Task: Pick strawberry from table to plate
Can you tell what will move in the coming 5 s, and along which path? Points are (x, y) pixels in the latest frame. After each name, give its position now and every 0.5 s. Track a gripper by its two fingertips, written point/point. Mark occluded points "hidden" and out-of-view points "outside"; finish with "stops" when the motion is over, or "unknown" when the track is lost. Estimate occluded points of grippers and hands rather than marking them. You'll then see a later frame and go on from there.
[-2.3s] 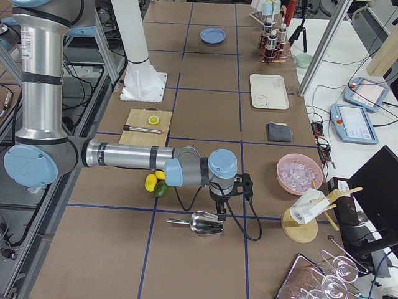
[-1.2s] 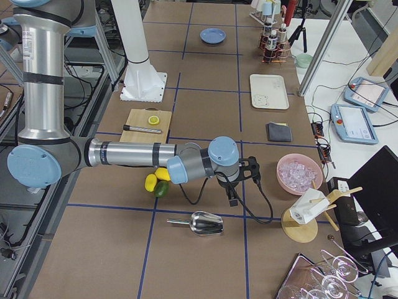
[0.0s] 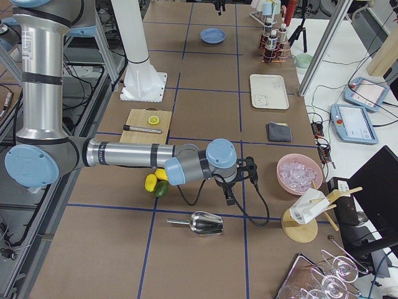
blue plate: (213, 35) (213, 35) (213, 35) (213, 36) (212, 37) (212, 38) (211, 51) (210, 67) (208, 78) (206, 85) (206, 87)
robot's left gripper: (222, 14)/(218, 18) (217, 24)/(216, 27) (216, 27)/(214, 30) (214, 31)/(212, 34) (213, 33)/(211, 35) (213, 34)/(213, 35) (220, 37)/(220, 37) (217, 58)/(217, 58) (207, 76)/(207, 77) (207, 80)/(207, 80) (208, 80)/(208, 80)
robot's right gripper: (226, 178)/(230, 199) (224, 179)/(228, 201) (222, 181)/(226, 203) stops

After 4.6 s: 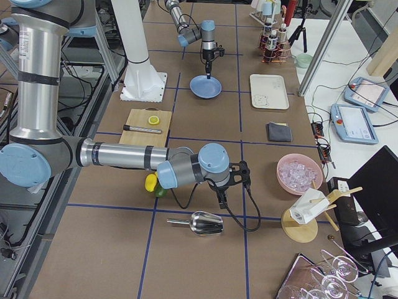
robot's left gripper: (207, 80)/(207, 80) (208, 80)/(208, 80) (210, 78)/(208, 80) (229, 54)/(225, 59) (244, 14)/(240, 20) outside outside stops
robot's right gripper: (220, 181)/(224, 203) (220, 181)/(224, 203) (221, 180)/(224, 202) (225, 167)/(231, 188) (224, 160)/(232, 180) (224, 153)/(231, 171) (221, 145)/(226, 163) (210, 150)/(212, 165) (204, 155)/(206, 170) (203, 158)/(206, 171) (203, 160)/(205, 171)

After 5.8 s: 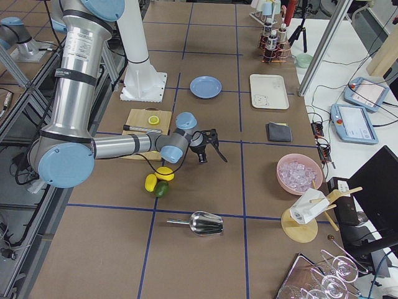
red strawberry: (202, 160) (207, 129) (208, 109) (207, 98) (206, 87) stops
robot's right gripper: (205, 157)/(205, 162) (210, 129)/(210, 134) (210, 92)/(209, 96) (209, 80)/(208, 84) (208, 86)/(207, 89) (207, 86)/(206, 90) (207, 86)/(206, 90) (208, 80)/(206, 89) (222, 77)/(221, 87) (239, 108)/(245, 119) (238, 159)/(244, 174)

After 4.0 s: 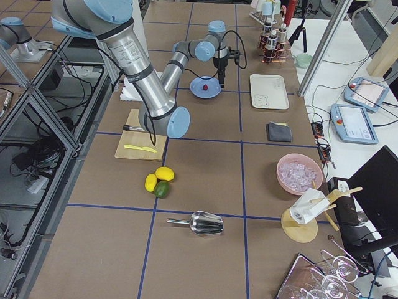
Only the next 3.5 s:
robot's right gripper: (223, 78)/(222, 88) (240, 110)/(246, 122) (237, 161)/(244, 177) (225, 187)/(227, 207) (217, 192)/(218, 213) stops

